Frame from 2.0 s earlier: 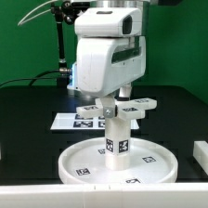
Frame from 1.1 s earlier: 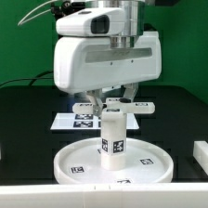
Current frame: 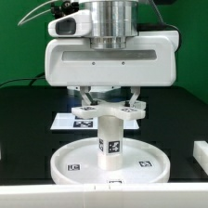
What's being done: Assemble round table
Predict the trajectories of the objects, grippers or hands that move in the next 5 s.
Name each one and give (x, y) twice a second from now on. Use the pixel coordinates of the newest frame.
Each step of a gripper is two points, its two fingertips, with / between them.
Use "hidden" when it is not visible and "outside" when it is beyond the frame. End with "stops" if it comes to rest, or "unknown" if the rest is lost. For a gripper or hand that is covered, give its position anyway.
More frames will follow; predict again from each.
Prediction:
white cross-shaped table base: (110, 109) (111, 109) (113, 109) stops
gripper: (97, 112)/(124, 113) (99, 112)/(125, 114) (104, 111)/(124, 115) (108, 111)/(118, 116) (112, 110)/(115, 116) (117, 110)/(110, 116) (120, 110)/(108, 117) (125, 91)/(113, 97) (122, 93)/(127, 99) (121, 94)/(145, 97) (111, 98)/(149, 96)

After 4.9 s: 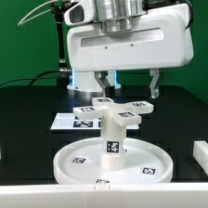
gripper: (113, 97)/(149, 97) (110, 97)/(151, 92) (108, 100)/(142, 91) (109, 100)/(133, 92) (108, 105)/(126, 96) (106, 112)/(124, 102) (102, 114)/(120, 103) (105, 112)/(117, 105) (103, 112)/(118, 105) (97, 110)/(121, 106) (96, 109)/(123, 107)

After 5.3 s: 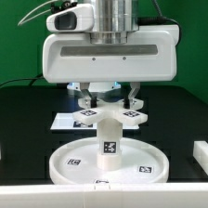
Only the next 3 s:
white cross-shaped table base: (110, 110) (111, 110) (115, 110) (121, 110) (127, 111) stops
white cylindrical table leg: (110, 138) (111, 138) (114, 138) (120, 138) (125, 138) stops
white round tabletop: (109, 166) (111, 166) (115, 166) (120, 166) (125, 166) stops
gripper: (97, 108)/(123, 108) (99, 107)/(124, 109) (103, 106)/(124, 110) (113, 105)/(127, 111) (123, 105)/(130, 111) (126, 98)/(137, 107) (129, 87)/(141, 94)

